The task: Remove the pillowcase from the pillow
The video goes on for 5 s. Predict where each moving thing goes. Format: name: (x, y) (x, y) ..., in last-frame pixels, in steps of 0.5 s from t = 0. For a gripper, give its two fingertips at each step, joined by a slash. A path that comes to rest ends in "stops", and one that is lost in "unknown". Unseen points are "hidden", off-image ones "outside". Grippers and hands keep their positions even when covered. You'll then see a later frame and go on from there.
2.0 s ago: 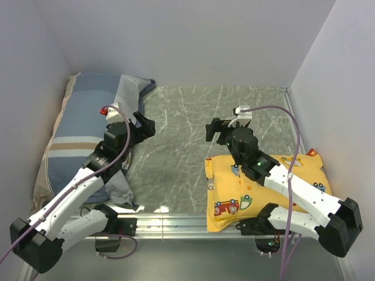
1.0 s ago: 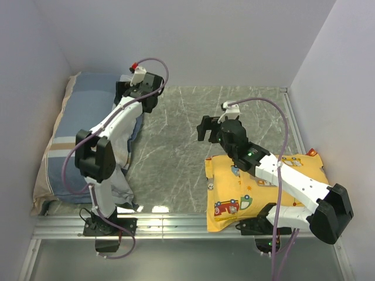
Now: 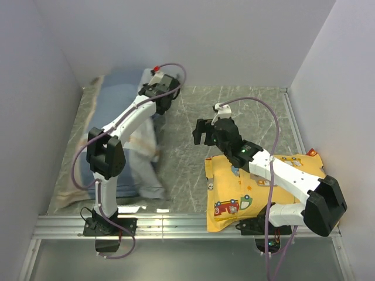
blue striped pillowcase: (117, 138) (163, 134) (155, 138) (157, 138) (159, 135) (154, 115) (154, 121) (162, 113) (158, 109) stops
robot's left gripper: (137, 105)/(137, 105) (156, 98)/(156, 98) (161, 101)/(161, 101) (160, 100)/(160, 100) (156, 98)/(156, 98) (137, 65)/(140, 65) (128, 69)/(147, 66) (133, 74)/(153, 70) (166, 105)/(185, 104) (187, 99)/(202, 99) (182, 102)/(182, 102)
robot's right gripper: (193, 132)/(211, 130) (193, 113)/(212, 112) (196, 113)/(202, 112) (191, 118)/(201, 117) (194, 116)/(194, 116) (181, 106)/(181, 106) (169, 90)/(169, 90) (177, 93)/(179, 93) (197, 82)/(211, 85) (211, 102)/(222, 106) (218, 105)/(218, 105)

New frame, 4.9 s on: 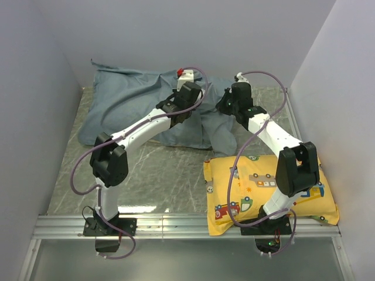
blue striped pillowcase: (157, 109) (157, 111) (155, 112) (155, 112) (131, 114) (126, 114) stops
white pillow: (161, 109) (162, 109) (159, 110) (159, 110) (138, 110) (132, 109) (132, 109) (136, 110) stops
robot's left gripper: (185, 102)/(185, 102) (137, 105)/(137, 105) (139, 113)/(139, 113) (139, 111)/(139, 111) (121, 113)/(121, 113) (125, 114)/(125, 114) (129, 116)/(129, 116) (123, 116)/(123, 116) (122, 110)/(128, 107) (132, 96)/(150, 92) (170, 104)/(189, 107)
robot's right gripper: (217, 105)/(217, 105) (238, 106)/(238, 106) (223, 104)/(231, 107) (197, 118)/(211, 119) (193, 107)/(195, 107) (203, 124)/(207, 125) (176, 90)/(188, 92) (201, 123)/(201, 123) (197, 124)/(197, 124) stops

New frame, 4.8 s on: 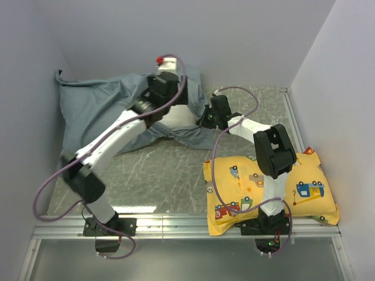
blue striped pillowcase: (128, 112) (128, 112) (126, 111) (125, 110) (127, 112) (126, 118) (127, 122) (126, 126) (123, 137) (123, 143) (124, 147)
white pillow: (138, 109) (138, 109) (135, 108) (134, 108) (135, 111) (135, 117) (136, 120) (137, 124) (138, 131) (139, 134) (140, 136)
robot's left gripper: (162, 93)/(183, 93) (168, 114)/(186, 117) (175, 110)/(175, 110) (164, 96)/(164, 96) (161, 117)/(161, 117) (162, 122)/(162, 122) (161, 122)/(161, 122) (159, 122)/(159, 122) (157, 126)/(157, 126) stops
robot's right gripper: (198, 124)/(198, 124) (198, 124)/(198, 124) (198, 123)/(198, 123) (198, 118)/(198, 118) (192, 115)/(198, 117) (197, 106)/(208, 107) (194, 114)/(196, 114) (204, 103)/(204, 103) (197, 102)/(197, 102) (193, 99)/(193, 99) (188, 101)/(188, 101)

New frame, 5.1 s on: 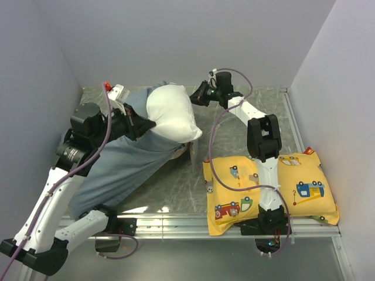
blue striped pillowcase: (125, 149) (128, 150) (130, 146) (133, 143) (131, 152) (130, 156) (130, 155) (132, 148) (142, 133) (143, 131) (143, 127)
white pillow: (141, 136) (141, 136) (143, 132) (148, 131) (151, 137) (155, 142) (155, 141) (160, 135) (176, 120) stops
robot's left gripper: (155, 123)/(155, 123) (150, 107)/(150, 107) (147, 82)/(147, 82) (168, 86)/(168, 86) (175, 103)/(175, 103) (168, 112)/(180, 111) (155, 122)/(167, 119) (147, 113)/(147, 113) (133, 107)/(133, 107) (141, 113)/(154, 108) (163, 140)/(179, 139)
robot's right gripper: (187, 101)/(187, 101) (181, 114)/(181, 114) (180, 109)/(180, 109) (187, 126)/(192, 130) (204, 112)/(212, 116) (193, 94)/(204, 96) (184, 111)/(189, 111) (196, 107)/(196, 107) (219, 96)/(219, 96) (214, 96)/(227, 98) (203, 129)/(218, 128)

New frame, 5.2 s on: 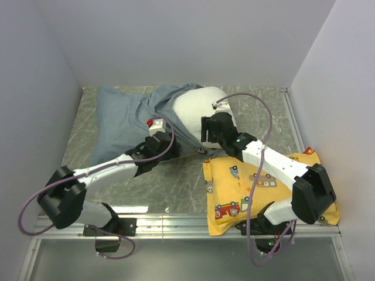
blue striped pillowcase: (143, 126) (143, 126) (144, 130) (142, 131) (147, 125) (151, 124) (150, 124) (149, 123) (149, 122) (147, 123) (142, 128)
white pillow: (178, 118) (179, 117) (186, 121) (177, 122) (177, 119) (178, 117) (177, 117) (177, 116) (177, 115) (178, 115) (182, 118)
robot's left gripper: (164, 151)/(178, 149) (159, 139)/(159, 139) (118, 113)/(118, 113) (130, 103)/(130, 103) (142, 97)/(142, 97) (145, 95)/(145, 94) (142, 93)/(155, 86) (153, 93)/(173, 87) (179, 126)/(197, 123) (176, 122)/(176, 122) (131, 125)/(131, 125)
robot's right gripper: (203, 132)/(218, 131) (210, 116)/(210, 116) (226, 88)/(226, 88) (205, 95)/(206, 95) (205, 76)/(218, 78) (211, 105)/(226, 106) (210, 107)/(210, 107) (208, 106)/(208, 106) (208, 103)/(208, 103) (209, 98)/(209, 98) (217, 93)/(217, 93)

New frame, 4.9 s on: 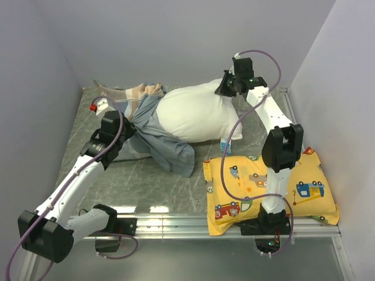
blue striped pillowcase: (142, 128) (143, 128) (148, 126) (153, 123) (155, 121) (156, 120) (156, 120) (153, 118) (154, 119) (160, 122) (158, 122)
white pillow: (182, 118) (183, 119) (185, 116) (186, 113) (187, 111) (188, 110) (190, 109) (195, 109) (203, 109) (205, 113) (204, 114)
robot's left gripper: (131, 124)/(131, 124) (139, 125)/(139, 125) (142, 119)/(142, 119) (137, 116)/(153, 109) (128, 149)/(142, 141) (143, 146)/(157, 140) (141, 143)/(143, 143) (111, 131)/(111, 131) (101, 134)/(101, 132) (111, 104)/(123, 95) (138, 96)/(150, 91)
robot's right gripper: (217, 92)/(217, 92) (208, 86)/(223, 87) (175, 124)/(183, 122) (188, 109)/(188, 109) (189, 107)/(189, 107) (190, 107)/(190, 107) (193, 106)/(193, 106) (199, 103)/(199, 103) (208, 103)/(208, 103) (205, 116)/(205, 116) (202, 118)/(202, 118)

